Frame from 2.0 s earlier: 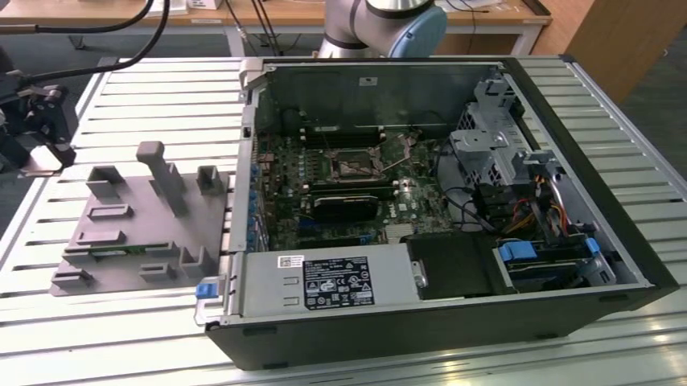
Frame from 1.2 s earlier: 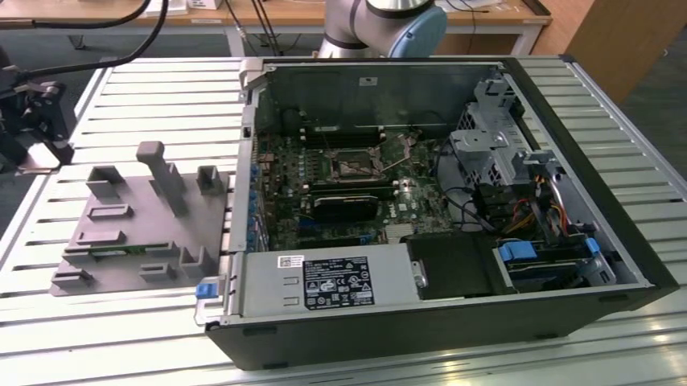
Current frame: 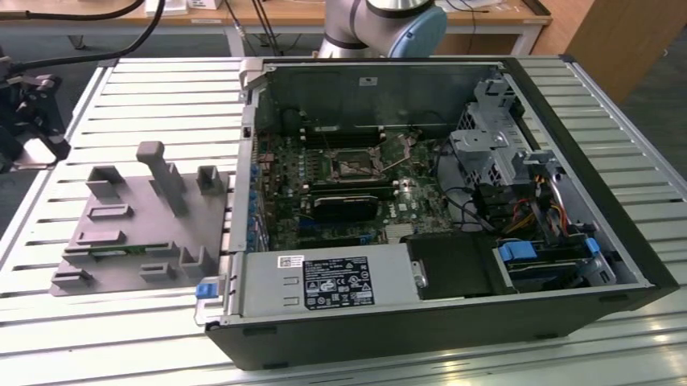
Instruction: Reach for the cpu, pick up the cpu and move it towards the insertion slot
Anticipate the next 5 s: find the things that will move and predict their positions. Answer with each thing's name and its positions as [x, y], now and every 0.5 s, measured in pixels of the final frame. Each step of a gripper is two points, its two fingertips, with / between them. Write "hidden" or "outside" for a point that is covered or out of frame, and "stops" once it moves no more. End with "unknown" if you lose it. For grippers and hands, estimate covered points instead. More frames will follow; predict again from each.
silver square CPU: [35, 153] [33, 151] [31, 149] [29, 147] [27, 146] [22, 140] [17, 133] [11, 125] [6, 118] [3, 113] [6, 112]
gripper: [63, 155]/[22, 156] [61, 153]/[20, 154] [60, 151]/[18, 152] [58, 149]/[16, 150] [56, 147]/[14, 148] [53, 143]/[11, 144] [48, 137]/[4, 138] [41, 128]/outside [33, 119]/outside [28, 113]/outside [34, 112]/outside

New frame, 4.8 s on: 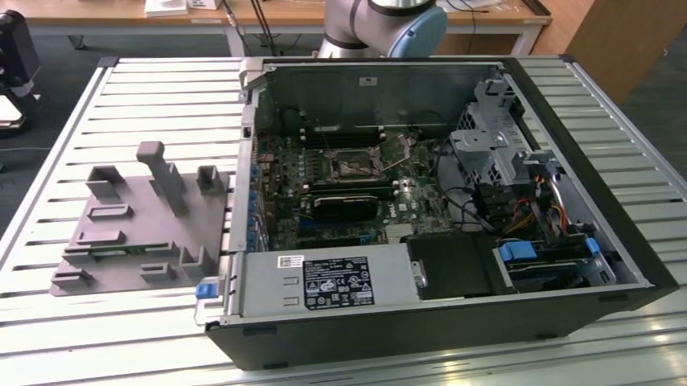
silver square CPU: [3, 113] [9, 112] [17, 112] [27, 112] [37, 111] [46, 111] [56, 110] [64, 110] [72, 109] [81, 109] [90, 108]
gripper: [31, 112]/outside [39, 112]/outside [49, 112]/[3, 113] [58, 112]/[12, 112] [67, 111]/[21, 112] [76, 111]/[30, 112] [85, 111]/[40, 112] [93, 111]/[48, 111] [102, 110]/[57, 111] [110, 110]/[65, 111] [117, 110]/[73, 111]

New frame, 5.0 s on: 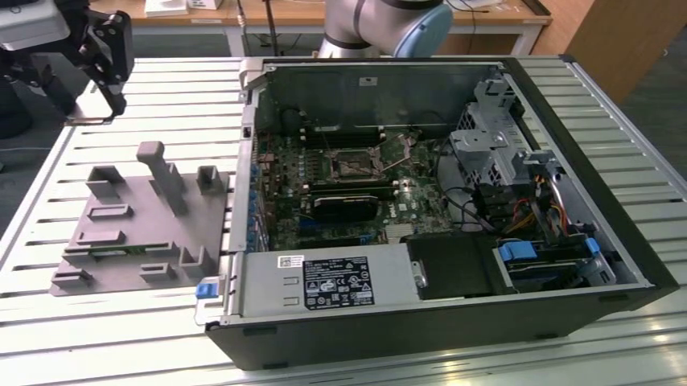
silver square CPU: [90, 108] [98, 108] [105, 107] [113, 107] [121, 107] [130, 107] [138, 106] [146, 106] [153, 106] [160, 106] [167, 106]
gripper: [117, 110]/[73, 111] [125, 110]/[81, 110] [133, 110]/[89, 110] [141, 109]/[97, 110] [149, 109]/[106, 110] [158, 109]/[114, 109] [165, 109]/[122, 109] [172, 108]/[129, 109] [179, 108]/[136, 109] [187, 108]/[144, 109] [194, 108]/[151, 108]

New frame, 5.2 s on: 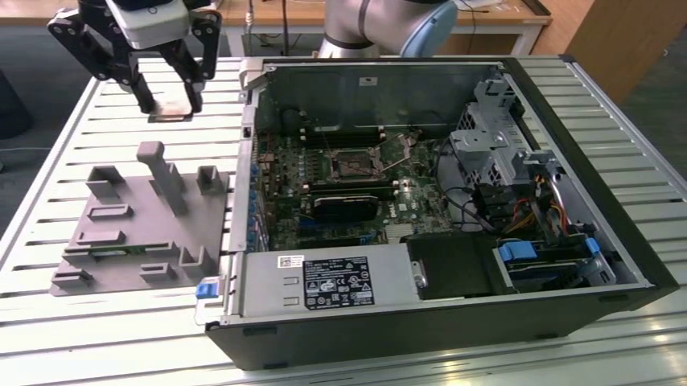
silver square CPU: [171, 106] [178, 105] [184, 105] [191, 105] [200, 105] [209, 104] [224, 103] [239, 103] [254, 102] [268, 102] [282, 99]
gripper: [196, 108]/[154, 108] [203, 108]/[161, 108] [210, 107]/[168, 108] [217, 107]/[175, 108] [225, 107]/[183, 107] [234, 107]/[193, 107] [245, 106]/[204, 106] [257, 105]/[216, 106] [271, 105]/[230, 105] [290, 104]/[250, 105] [304, 103]/[264, 103]

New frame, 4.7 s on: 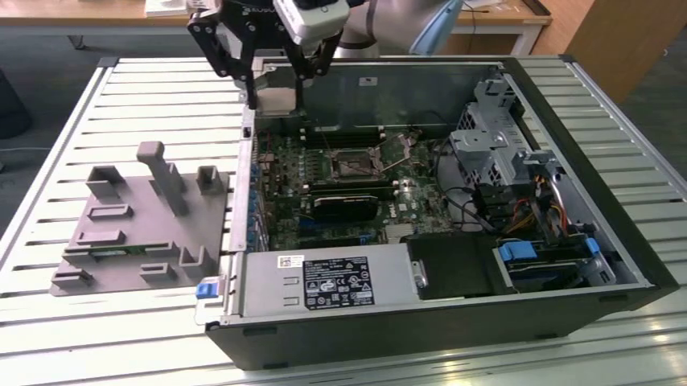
silver square CPU: [276, 101] [287, 98] [297, 94] [306, 89] [317, 86] [327, 83] [336, 80] [345, 77] [354, 75] [359, 73] [364, 73]
gripper: [296, 104]/[256, 105] [308, 101]/[269, 102] [316, 96]/[278, 97] [325, 91]/[287, 92] [335, 88]/[298, 89] [346, 85]/[309, 86] [355, 82]/[320, 83] [364, 79]/[329, 79] [370, 77]/[336, 77] [375, 76]/[341, 76] [380, 75]/[346, 76]

